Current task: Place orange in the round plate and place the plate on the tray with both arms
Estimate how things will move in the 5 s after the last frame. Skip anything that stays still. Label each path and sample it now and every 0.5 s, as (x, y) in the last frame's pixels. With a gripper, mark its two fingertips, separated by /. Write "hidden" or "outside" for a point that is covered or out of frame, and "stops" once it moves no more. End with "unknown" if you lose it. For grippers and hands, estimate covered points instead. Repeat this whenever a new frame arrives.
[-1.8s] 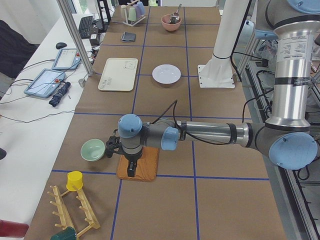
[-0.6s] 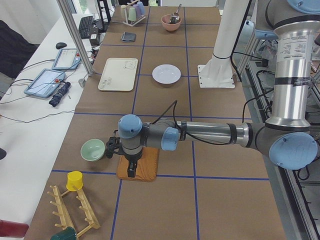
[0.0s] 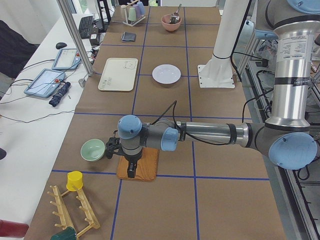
orange: hidden hidden (135, 146) (135, 146) (135, 146) (135, 146) (135, 146) (135, 146) (135, 145) (135, 143) (136, 125)
robot's left gripper: (133, 174)/(136, 157) (131, 170)/(135, 153) (130, 159)/(135, 144) (133, 149)/(135, 135) (129, 150)/(132, 136) (129, 149)/(132, 136) (130, 151)/(133, 138) (132, 152)/(135, 140) (132, 152)/(136, 139) (133, 150)/(135, 140) (131, 136)/(134, 126)

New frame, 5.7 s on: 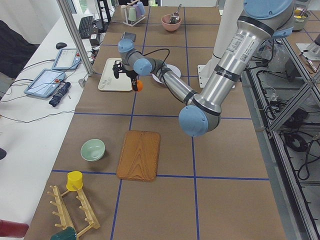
orange: (138, 86) (150, 73) (159, 73) (165, 73) stops
robot's left gripper: (136, 90)/(135, 82) (153, 75)/(151, 68) (161, 76)/(159, 70) (164, 77)/(162, 71) (161, 75)/(159, 66) (145, 79)/(145, 70) (136, 86)/(137, 77) (124, 100)/(127, 90) (116, 114)/(119, 103) (111, 119)/(114, 107) (109, 121)/(113, 109)
robot's right gripper: (156, 4)/(157, 1) (156, 4)/(156, 1) (155, 5)/(156, 1) (155, 5)/(156, 1) (155, 5)/(155, 1) (159, 5)/(158, 2) (158, 9)/(158, 7) (151, 15)/(150, 15) (146, 31)/(147, 29) (151, 49)/(153, 49) (153, 54)/(155, 55)

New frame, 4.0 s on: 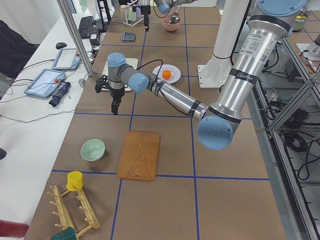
robot's left gripper: (116, 114)/(119, 103) (111, 119)/(114, 107) (109, 121)/(113, 109) (109, 121)/(112, 109) (109, 123)/(112, 111) (109, 123)/(112, 111) (109, 124)/(112, 112) stops
robot's right gripper: (146, 31)/(147, 30) (151, 49)/(153, 49) (153, 54)/(155, 55) (156, 58)/(158, 60) (160, 60)/(162, 63) (163, 62)/(165, 65) (163, 64)/(165, 67) (164, 65)/(166, 68) (164, 67)/(166, 69) (165, 68)/(167, 70) (164, 70)/(165, 71)

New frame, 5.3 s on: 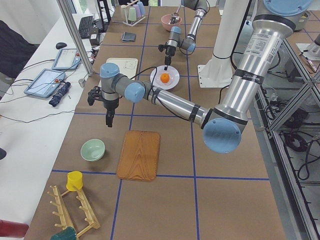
orange: (165, 78) (158, 77) (143, 73) (123, 70) hidden hidden hidden (115, 72) stops
white round plate: (165, 77) (161, 75) (149, 71) (128, 69) (121, 69) stops
robot's left gripper: (110, 127)/(113, 115) (111, 129)/(113, 117) (110, 130)/(113, 118) (110, 130)/(112, 118) (109, 131)/(112, 119) (110, 130)/(112, 118) (109, 130)/(112, 118) (110, 131)/(113, 119) (113, 135)/(117, 123) (120, 151)/(125, 136) (134, 179)/(139, 161)
robot's right gripper: (164, 71)/(165, 71) (163, 69)/(163, 70) (152, 66)/(153, 66) (132, 64)/(133, 64) (124, 65)/(125, 66) (125, 67)/(125, 67) (128, 62)/(133, 62) (136, 44)/(141, 41) (145, 20)/(148, 16) (155, 7)/(154, 2) (159, 4)/outside

